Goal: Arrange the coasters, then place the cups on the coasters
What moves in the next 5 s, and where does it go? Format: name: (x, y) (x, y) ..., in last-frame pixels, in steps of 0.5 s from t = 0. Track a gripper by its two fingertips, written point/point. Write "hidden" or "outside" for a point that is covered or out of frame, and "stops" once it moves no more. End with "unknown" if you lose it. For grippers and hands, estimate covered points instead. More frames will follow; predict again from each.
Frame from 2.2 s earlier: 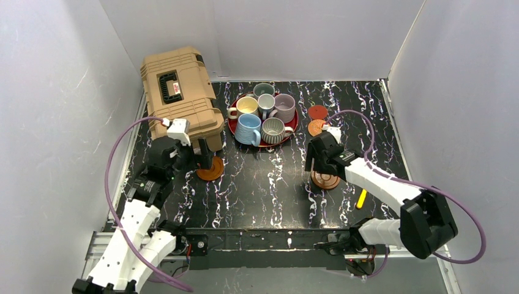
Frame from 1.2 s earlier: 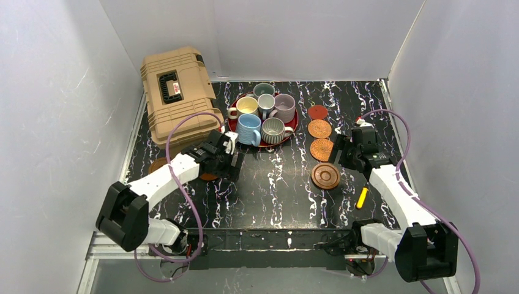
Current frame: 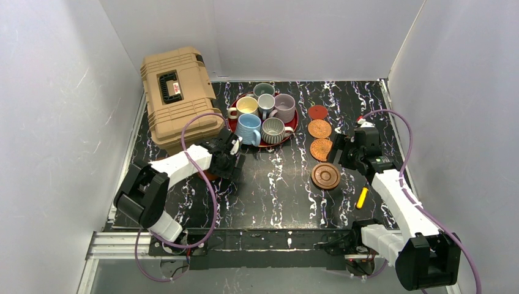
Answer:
brown wooden coaster: (210, 168) (210, 168) (210, 168) (210, 168) (210, 169) (211, 172) (215, 179) (221, 185) stops
robot's left gripper: (222, 177)/(237, 181) (225, 174)/(240, 178) (221, 171)/(237, 176) (222, 174)/(237, 178) (221, 174)/(236, 178) (222, 175)/(238, 178) (227, 179)/(243, 182) (234, 185)/(248, 187) stops
robot's right gripper: (328, 156)/(349, 163) (324, 169)/(343, 175) (317, 176)/(335, 179) (313, 176)/(330, 178) (312, 175)/(329, 177) (312, 174)/(329, 177) (310, 173)/(326, 175) (311, 171)/(327, 173) (311, 168)/(328, 170) (311, 165)/(328, 167) (311, 163)/(327, 166)

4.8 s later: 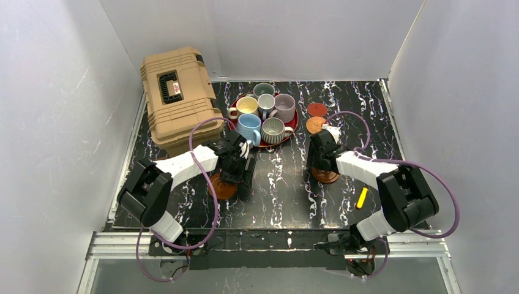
brown wooden coaster: (222, 186) (222, 186) (222, 186) (224, 187) (226, 188) (232, 188) (240, 188) (250, 189) (266, 195) (272, 197) (272, 197)
robot's left gripper: (237, 185)/(251, 188) (235, 186)/(251, 189) (226, 178)/(244, 181) (226, 191)/(245, 192) (240, 193)/(258, 196) (232, 185)/(253, 190) (235, 192)/(254, 195) (262, 191)/(280, 195) (271, 193)/(289, 200) (236, 165)/(255, 173) (226, 160)/(246, 167)
robot's right gripper: (311, 163)/(327, 166) (309, 164)/(327, 167) (311, 158)/(331, 162) (314, 157)/(335, 161) (317, 158)/(338, 162) (317, 158)/(340, 162) (317, 157)/(340, 162) (317, 158)/(340, 162) (318, 158)/(341, 162) (290, 182)/(308, 182) (263, 202)/(278, 197)

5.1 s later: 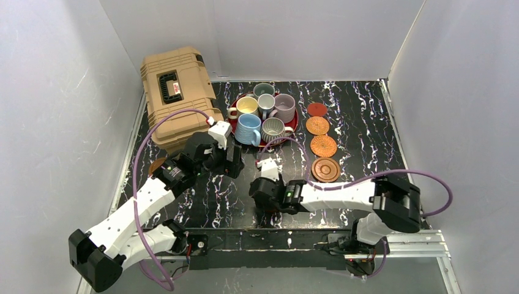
brown wooden coaster: (272, 197) hidden hidden hidden (314, 203) (314, 203) (314, 204) (319, 203) (325, 202) (328, 201) (329, 200)
robot's right gripper: (258, 201)/(274, 196) (254, 200)/(269, 195) (257, 203)/(268, 199) (276, 206)/(286, 204) (304, 195)/(314, 196) (299, 195)/(312, 195) (298, 199)/(312, 199) (302, 197)/(314, 198) (310, 194)/(322, 195) (314, 190)/(326, 192) (316, 188)/(327, 190)

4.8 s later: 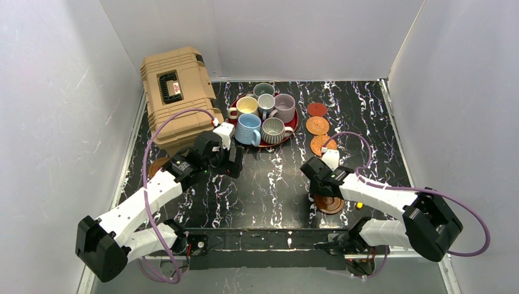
robot's right gripper: (316, 188)/(327, 190) (317, 187)/(328, 189) (317, 185)/(329, 187) (313, 187)/(330, 191) (309, 196)/(327, 199) (311, 192)/(326, 195) (312, 190)/(326, 193) (310, 190)/(329, 193) (306, 158)/(330, 161) (320, 144)/(342, 148) (323, 145)/(340, 149)

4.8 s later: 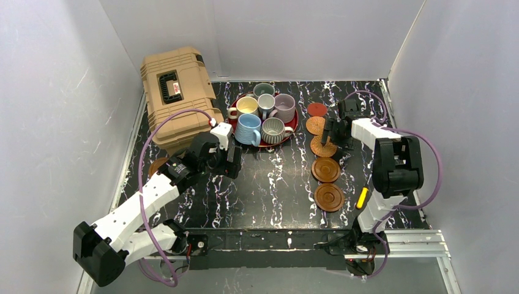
robot's right gripper: (323, 144)/(342, 149) (320, 144)/(336, 147) (318, 143)/(333, 147) (316, 143)/(336, 147) (309, 135)/(330, 136) (307, 133)/(328, 134) (309, 130)/(328, 132) (310, 128)/(328, 130) (309, 127)/(329, 129) (312, 137)/(334, 139) (309, 154)/(330, 155)

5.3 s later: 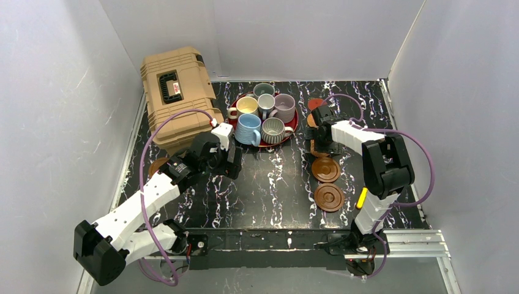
robot's right gripper: (310, 154)/(332, 155) (311, 151)/(332, 153) (311, 148)/(332, 151) (311, 147)/(332, 150) (314, 145)/(336, 148) (310, 168)/(330, 169) (309, 170)/(327, 170) (310, 166)/(324, 166) (308, 161)/(322, 161) (308, 158)/(322, 158) (305, 158)/(326, 158)

